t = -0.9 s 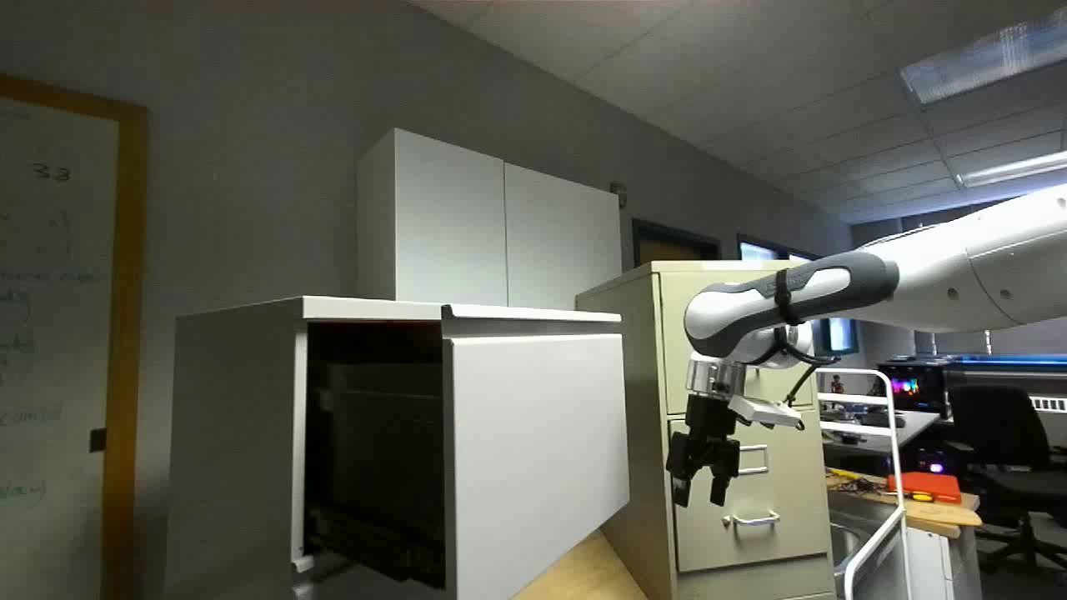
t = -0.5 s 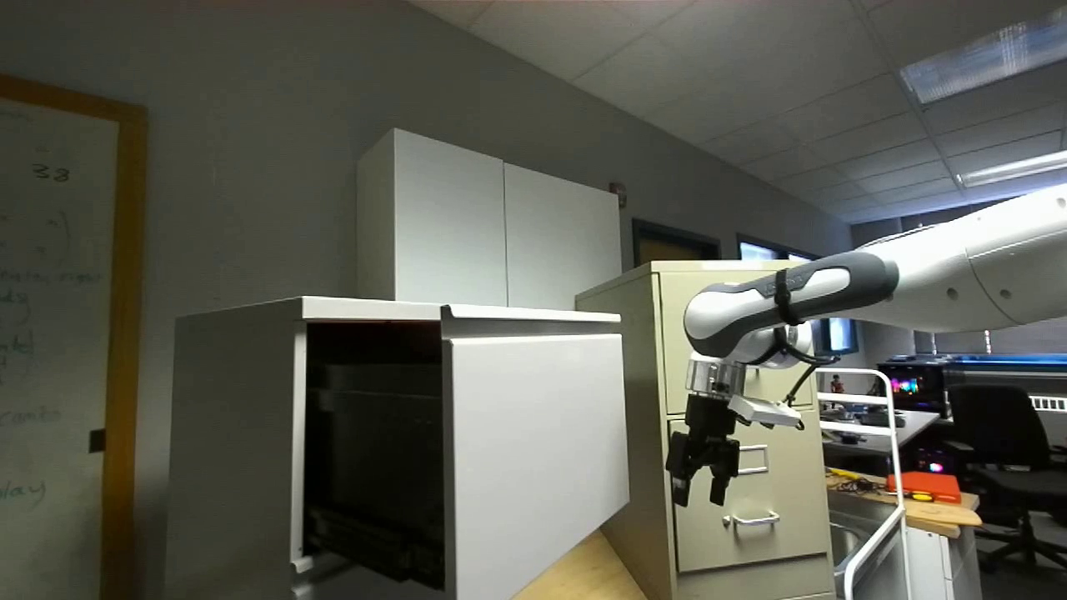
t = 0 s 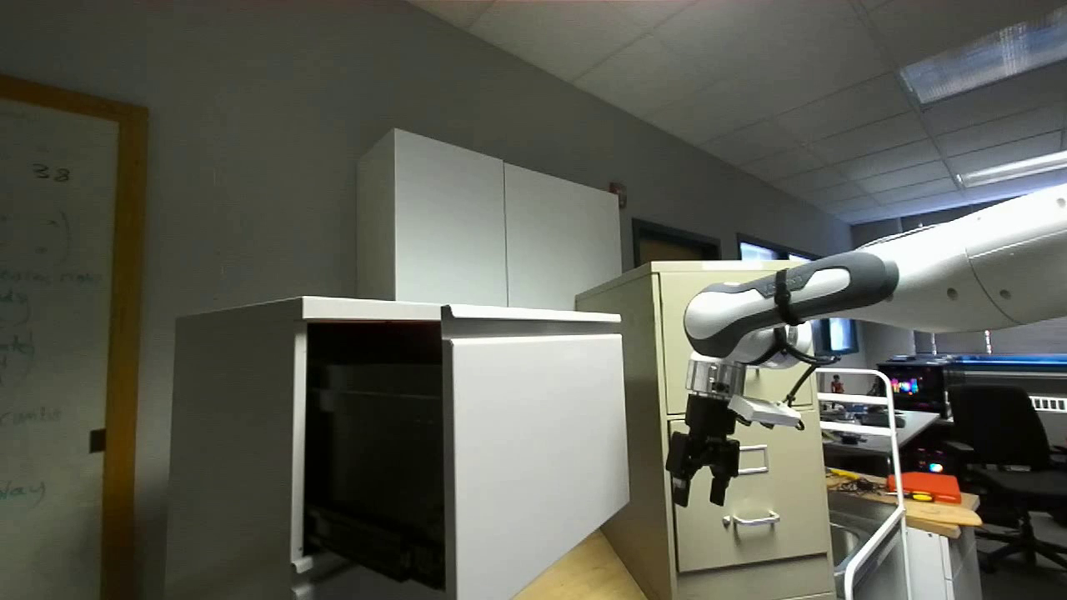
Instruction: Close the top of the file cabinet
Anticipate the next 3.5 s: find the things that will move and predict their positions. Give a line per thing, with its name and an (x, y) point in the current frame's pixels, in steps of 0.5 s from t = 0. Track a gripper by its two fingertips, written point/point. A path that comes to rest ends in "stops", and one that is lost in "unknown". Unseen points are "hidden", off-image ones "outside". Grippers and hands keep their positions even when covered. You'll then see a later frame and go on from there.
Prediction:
light gray file cabinet drawer: (464, 445) (464, 445) (464, 445) (463, 445) (456, 444) (437, 440) (417, 436) (403, 433)
gripper: (721, 509)/(687, 510) (720, 508)/(686, 509) (703, 484)/(670, 487) (664, 445)/(647, 446) (613, 412)/(613, 412) (573, 407)/(573, 407) (523, 403)/(523, 403) (496, 397)/(496, 397)

